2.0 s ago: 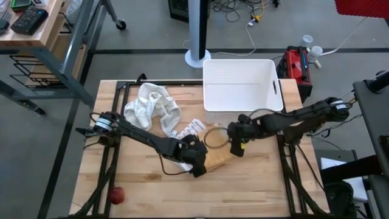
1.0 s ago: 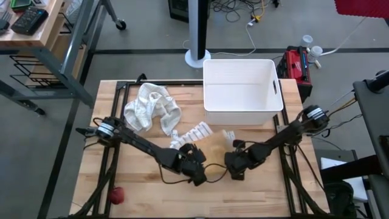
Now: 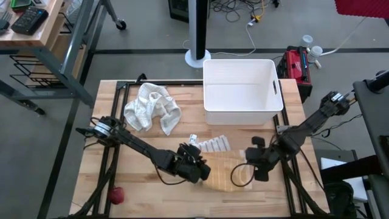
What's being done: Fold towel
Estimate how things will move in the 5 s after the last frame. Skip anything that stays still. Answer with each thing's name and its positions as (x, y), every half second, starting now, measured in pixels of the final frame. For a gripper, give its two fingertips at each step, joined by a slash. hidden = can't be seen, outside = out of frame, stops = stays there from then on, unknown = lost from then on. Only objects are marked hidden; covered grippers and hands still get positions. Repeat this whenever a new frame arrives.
orange and white striped towel: (219, 164) (219, 164) (219, 163) (217, 162) (214, 159) (213, 159) (213, 158) (213, 158) (213, 155) stops
robot's left gripper: (203, 157)/(206, 160) (203, 159)/(207, 162) (207, 157)/(209, 158) (201, 151)/(201, 151) (197, 151)/(197, 151) (198, 148)/(200, 150) (205, 159)/(207, 160) (201, 161)/(202, 162) (202, 161)/(203, 162) (206, 171)/(207, 172) (204, 169)/(205, 170)
robot's right gripper: (248, 163)/(248, 163) (247, 163)/(247, 161) (247, 164)/(246, 160) (247, 164)/(247, 160) (244, 164)/(244, 160) (232, 165)/(232, 162) (235, 160)/(235, 160) (235, 163)/(235, 163) (239, 159)/(239, 159) (241, 160)/(241, 160) (243, 169)/(243, 169)

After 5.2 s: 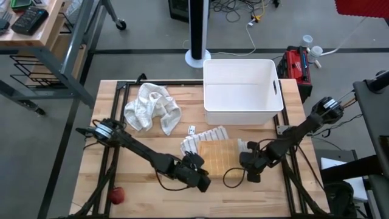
robot's left gripper: (207, 172)/(208, 173) (205, 151)/(206, 152) (204, 150)/(205, 151) (203, 150)/(204, 151) (202, 148)/(203, 150) (198, 142)/(199, 143) (204, 142)/(205, 143) (208, 145)/(208, 147) (200, 142)/(201, 144) (197, 144)/(198, 145) (212, 153)/(213, 154)
robot's right gripper: (244, 164)/(244, 164) (240, 150)/(240, 150) (240, 146)/(240, 146) (237, 149)/(237, 144) (237, 146)/(237, 146) (236, 143)/(236, 143) (237, 135)/(237, 135) (237, 136)/(237, 136) (236, 136)/(237, 134) (236, 147)/(236, 145) (235, 152)/(235, 152)

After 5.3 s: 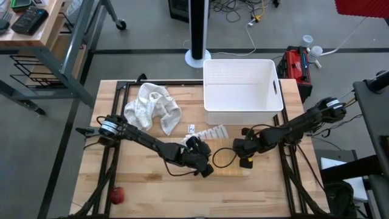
orange and white striped towel: (217, 152) (220, 152) (221, 151) (221, 151) (220, 151) (220, 151) (221, 152) (221, 159) (222, 162) (223, 164) (224, 165)
robot's left gripper: (210, 152)/(210, 153) (202, 149)/(203, 150) (215, 162)/(216, 164) (211, 157)/(211, 158) (210, 157)/(211, 158) (210, 158)/(210, 159) (202, 166)/(203, 167) (205, 182)/(205, 183) (206, 185)/(206, 185) (209, 179)/(211, 181) (218, 176)/(220, 179)
robot's right gripper: (238, 150)/(238, 150) (245, 148)/(245, 148) (248, 152)/(248, 152) (248, 165)/(248, 165) (248, 178)/(246, 170) (242, 170)/(242, 168) (246, 166)/(246, 166) (245, 162)/(245, 162) (251, 180)/(250, 179) (259, 175)/(260, 166) (256, 170)/(260, 165)

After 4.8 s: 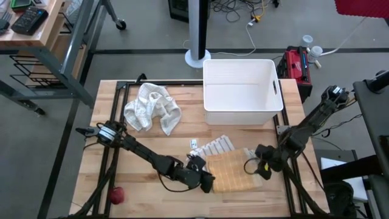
robot's left gripper: (213, 176)/(215, 179) (218, 172)/(220, 174) (219, 176)/(220, 177) (221, 176)/(221, 177) (226, 176)/(226, 176) (205, 168)/(205, 169) (203, 167)/(208, 170) (209, 169)/(213, 172) (219, 172)/(219, 172) (211, 167)/(211, 167) (203, 163)/(203, 163)
robot's right gripper: (255, 173)/(258, 166) (253, 172)/(257, 167) (246, 175)/(249, 170) (241, 172)/(241, 171) (240, 173)/(240, 172) (240, 173)/(240, 173) (241, 174)/(241, 174) (241, 174)/(241, 174) (241, 174)/(241, 174) (242, 166)/(242, 166) (235, 159)/(235, 159)

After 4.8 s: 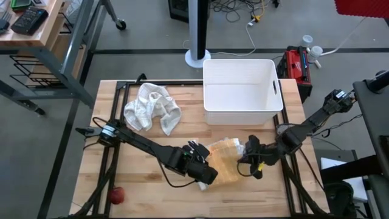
orange and white striped towel: (219, 163) (218, 163) (218, 163) (218, 163) (217, 163) (215, 165) stops
robot's left gripper: (207, 162)/(207, 162) (201, 162)/(201, 162) (195, 159)/(198, 160) (192, 168)/(196, 170) (210, 170)/(212, 172) (206, 180)/(208, 182) (212, 174)/(213, 176) (192, 182)/(193, 183) (189, 178)/(191, 179) (200, 162)/(201, 163) (187, 167)/(188, 168)
robot's right gripper: (238, 160)/(238, 160) (232, 159)/(232, 158) (232, 158)/(232, 154) (238, 155)/(239, 149) (234, 167)/(234, 165) (239, 154)/(239, 154) (224, 161)/(224, 161) (225, 158)/(225, 158) (225, 158)/(225, 158) (221, 149)/(221, 149) (222, 144)/(222, 144)

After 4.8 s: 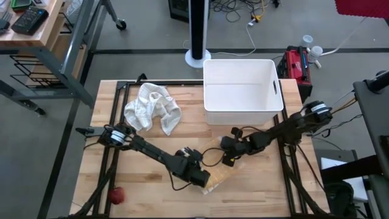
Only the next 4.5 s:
robot's left gripper: (194, 164)/(195, 165) (187, 170)/(188, 171) (208, 176)/(209, 177) (207, 182)/(208, 183) (198, 193)/(199, 195) (206, 176)/(207, 177) (202, 168)/(203, 169) (201, 175)/(202, 176) (196, 183)/(197, 184) (197, 181)/(198, 182)
robot's right gripper: (222, 145)/(222, 145) (221, 144)/(221, 144) (226, 162)/(226, 162) (230, 161)/(230, 161) (231, 156)/(231, 156) (230, 157)/(230, 157) (221, 148)/(221, 148) (219, 143)/(219, 143) stops

